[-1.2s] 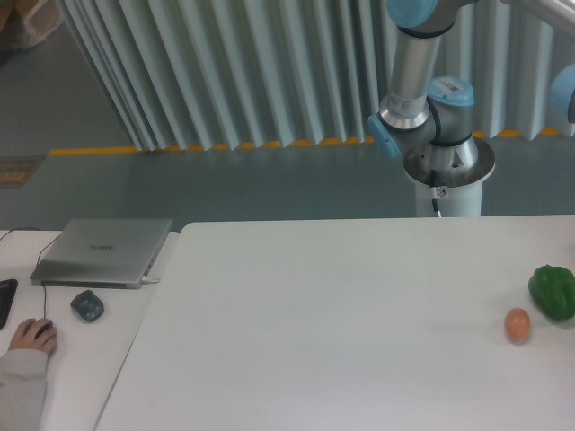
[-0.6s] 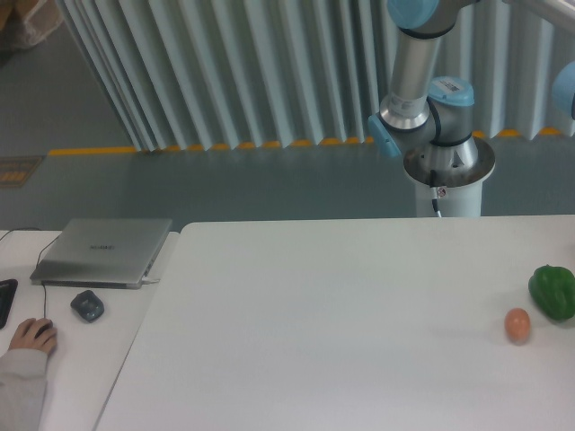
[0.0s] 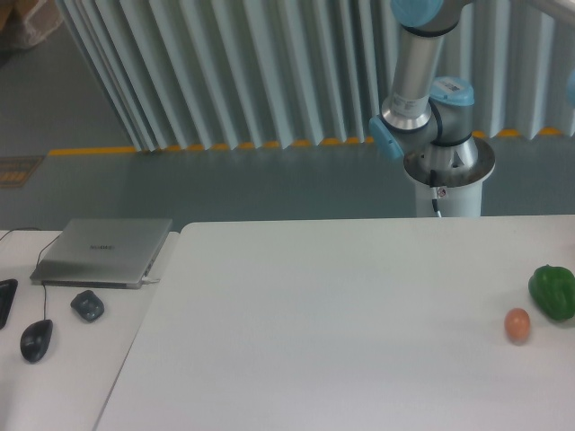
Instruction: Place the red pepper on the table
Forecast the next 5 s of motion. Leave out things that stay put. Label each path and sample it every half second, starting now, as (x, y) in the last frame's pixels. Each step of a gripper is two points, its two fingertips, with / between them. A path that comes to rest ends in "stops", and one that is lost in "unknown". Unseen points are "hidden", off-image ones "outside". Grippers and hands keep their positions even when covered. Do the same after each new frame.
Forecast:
gripper: outside outside outside outside outside outside outside outside outside outside (528, 360)/(518, 354)

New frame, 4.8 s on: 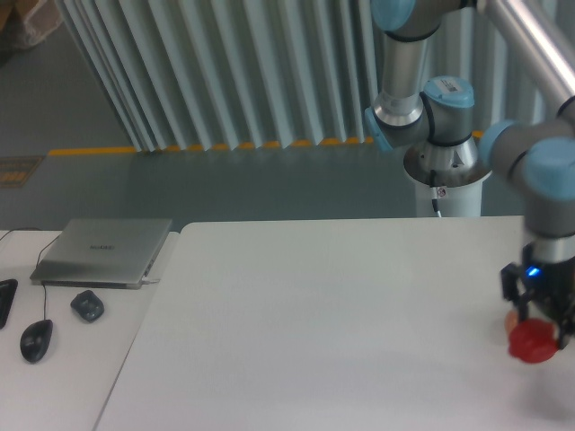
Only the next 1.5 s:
red bell pepper: (533, 340) (505, 366) (513, 388) (516, 395)
gripper: (543, 346)/(533, 341) (529, 368)/(505, 355) (548, 365)/(502, 337) outside/(571, 270)

